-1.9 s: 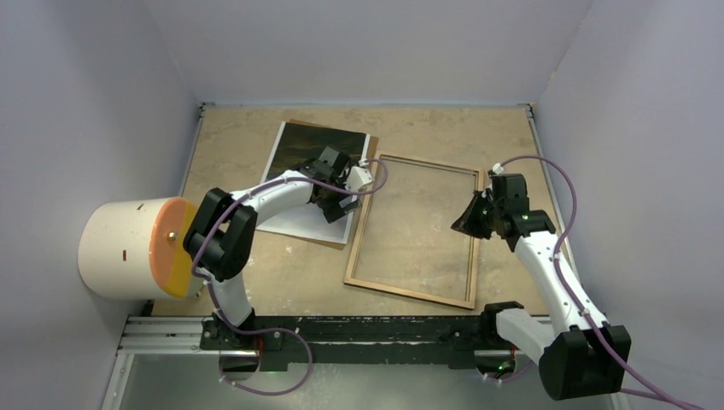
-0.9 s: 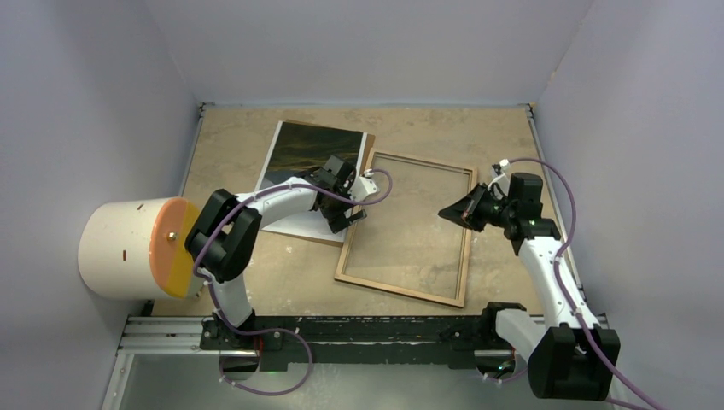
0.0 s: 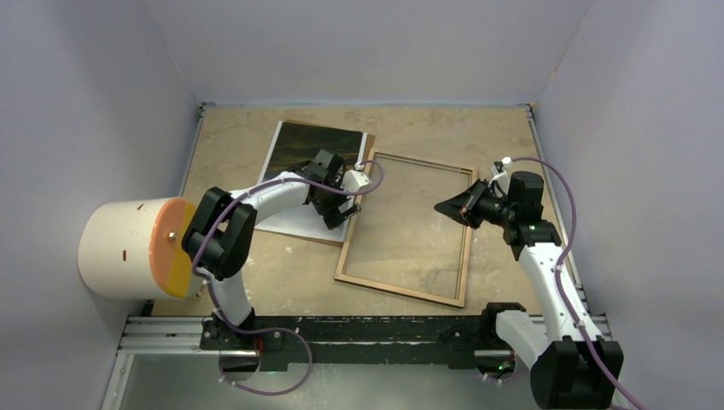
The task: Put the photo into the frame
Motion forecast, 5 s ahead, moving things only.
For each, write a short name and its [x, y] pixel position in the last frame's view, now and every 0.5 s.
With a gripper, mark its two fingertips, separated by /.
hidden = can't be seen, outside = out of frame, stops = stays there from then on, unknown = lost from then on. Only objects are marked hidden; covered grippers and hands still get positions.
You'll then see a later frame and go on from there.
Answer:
robot's right gripper: [436, 206]/[436, 206] [436, 210]/[436, 210] [436, 212]/[436, 212] [436, 221]/[436, 221] [437, 228]/[437, 228] [436, 230]/[436, 230] [434, 231]/[434, 231] [429, 226]/[429, 226] stops

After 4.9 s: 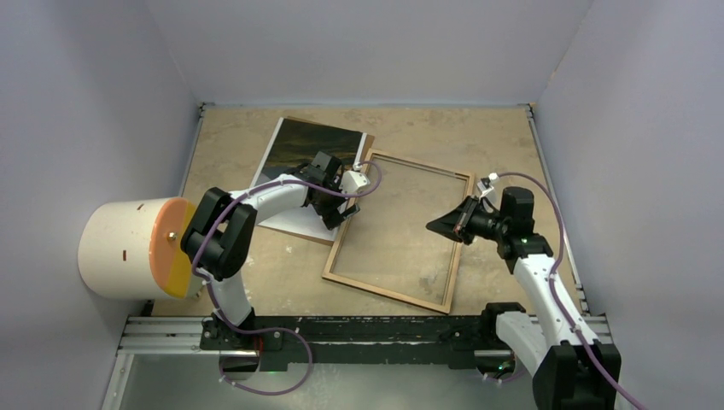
robot's right gripper: [427, 225]/[427, 225] [427, 227]/[427, 227] [427, 226]/[437, 233] [427, 228]/[443, 239] [424, 221]/[432, 229] [421, 211]/[425, 215] [414, 209]/[415, 210] [405, 203]/[406, 204] [407, 213]/[414, 217] [407, 220]/[428, 228] [414, 216]/[439, 224]

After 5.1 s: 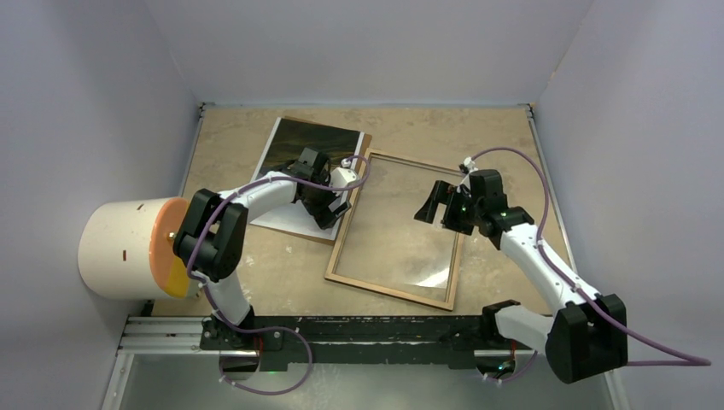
wooden picture frame: [405, 227] [405, 227] [405, 227] [405, 227] [405, 227] [405, 227] [405, 227] [408, 225] [418, 227] stops
clear glass pane: [405, 225] [405, 227] [405, 227] [405, 227] [405, 227] [405, 227] [405, 227] [408, 225] [418, 227] stops
robot's left gripper: [317, 201]/[333, 225] [317, 203]/[332, 227] [318, 203]/[334, 227] [318, 205]/[333, 229] [318, 205]/[333, 229] [317, 204]/[333, 229] [317, 204]/[333, 229] [328, 201]/[343, 226] [346, 197]/[359, 223] [250, 125]/[279, 140] [224, 159]/[253, 170]
robot's right gripper: [416, 216]/[442, 224] [420, 220]/[447, 228] [426, 220]/[455, 228] [426, 224]/[455, 231] [427, 222]/[457, 226] [428, 219]/[459, 221] [426, 219]/[457, 221] [438, 195]/[468, 205] [438, 184]/[465, 195] [351, 173]/[377, 177] [336, 185]/[360, 190]

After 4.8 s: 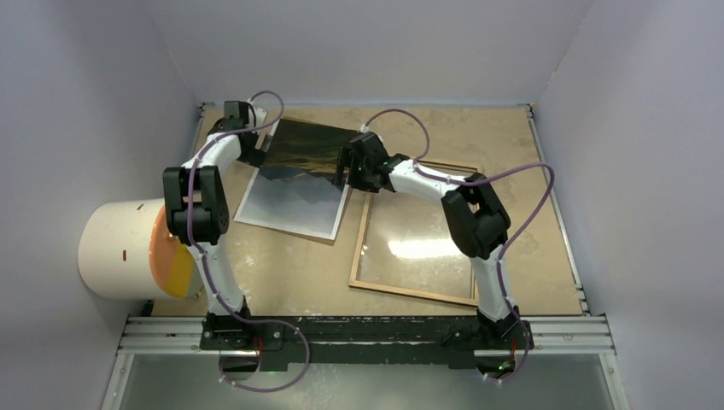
wooden picture frame: [421, 229] [423, 230] [426, 231] [427, 231] [427, 231] [427, 231] [427, 231] [427, 231] [428, 231] [436, 232] [441, 233]
clear glass pane: [421, 229] [423, 230] [426, 231] [427, 231] [427, 231] [427, 231] [427, 231] [427, 231] [428, 231] [436, 232] [441, 233]
landscape photo: [301, 178] [307, 182] [312, 186] [311, 190] [306, 190] [304, 190] [306, 191] [307, 193] [309, 194] [310, 198] [310, 200]
brown backing board: [304, 179] [309, 183] [314, 187] [313, 192] [308, 193] [307, 193] [308, 194] [309, 195] [310, 196] [311, 200] [312, 203]
robot's left gripper: [225, 152]/[254, 163] [228, 163]/[256, 175] [239, 169]/[266, 182] [237, 175]/[264, 190] [237, 151]/[266, 165] [232, 146]/[261, 156] [230, 144]/[259, 151] [237, 152]/[266, 160] [241, 156]/[269, 166] stops
robot's right gripper: [335, 182]/[359, 187] [337, 186]/[359, 192] [343, 199]/[363, 206] [342, 196]/[360, 204] [338, 197]/[355, 204] [346, 187]/[364, 195] [342, 173]/[360, 181] [344, 171]/[360, 180] [347, 178]/[365, 188] [352, 211]/[373, 218] [343, 238]/[360, 245]

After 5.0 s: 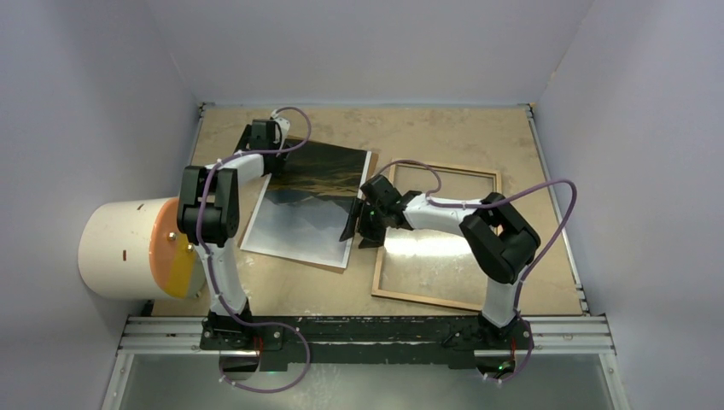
landscape photo: [310, 200] [310, 200] [310, 200] [309, 200] [309, 200] [309, 200] [309, 200] [309, 200] [308, 198] [331, 150] [394, 134]
robot's left gripper: [245, 155]/[272, 167] [245, 154]/[272, 167] [245, 155]/[272, 167] [246, 154]/[273, 167] [245, 154]/[273, 167] [246, 154]/[273, 168] [246, 155]/[273, 168] [246, 155]/[273, 169] [246, 155]/[273, 169] [233, 138]/[262, 152] [236, 142]/[266, 156]
robot's right gripper: [343, 239]/[360, 245] [342, 252]/[354, 258] [343, 256]/[345, 257] [342, 254]/[343, 254] [337, 251]/[342, 255] [339, 250]/[343, 255] [339, 248]/[343, 252] [333, 238]/[339, 245] [335, 228]/[335, 229] [338, 184]/[338, 184] [471, 129]/[471, 129]

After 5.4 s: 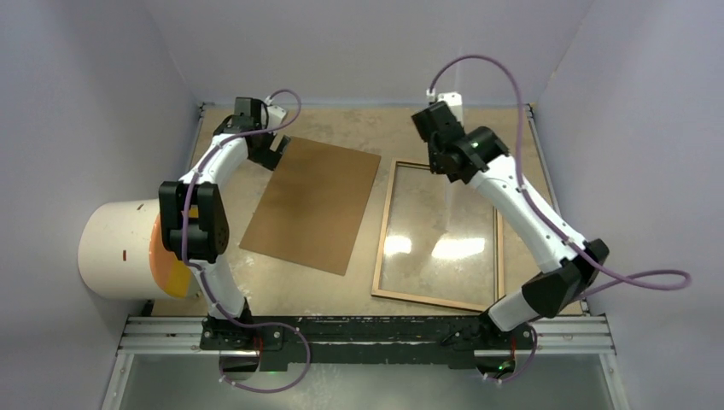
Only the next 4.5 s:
landscape photo: [452, 142] [431, 203] [434, 227] [445, 233] [452, 234] [451, 233] [447, 233] stops
robot's left gripper: [243, 149]/[272, 164] [244, 154]/[273, 169] [245, 155]/[273, 170] [247, 155]/[275, 170] [247, 155]/[275, 170] [247, 157]/[275, 172] [247, 157]/[275, 172] [242, 151]/[270, 167] [222, 156]/[251, 170] [229, 162]/[257, 175]
robot's right gripper: [448, 161]/[448, 161] [416, 222]/[416, 222] [417, 240]/[417, 240] [429, 242]/[429, 242] [433, 243]/[433, 243] [414, 243]/[434, 245] [395, 241]/[428, 247] [385, 230]/[416, 238] [347, 216]/[375, 226] [345, 210]/[372, 223]

